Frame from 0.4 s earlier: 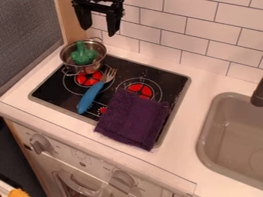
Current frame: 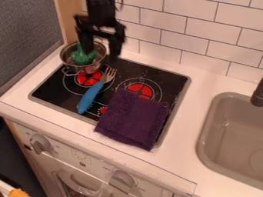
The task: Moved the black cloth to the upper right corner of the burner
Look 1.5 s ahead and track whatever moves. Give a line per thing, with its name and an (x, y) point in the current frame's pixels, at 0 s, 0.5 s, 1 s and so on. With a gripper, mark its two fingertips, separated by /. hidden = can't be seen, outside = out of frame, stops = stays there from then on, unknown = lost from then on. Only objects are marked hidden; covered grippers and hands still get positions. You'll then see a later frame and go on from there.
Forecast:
dark purple cloth: (132, 119) (133, 118) (137, 112) (140, 107)
black robot gripper: (88, 53)/(113, 60) (105, 87)/(131, 98) (114, 95)/(141, 105) (122, 100)/(148, 111)

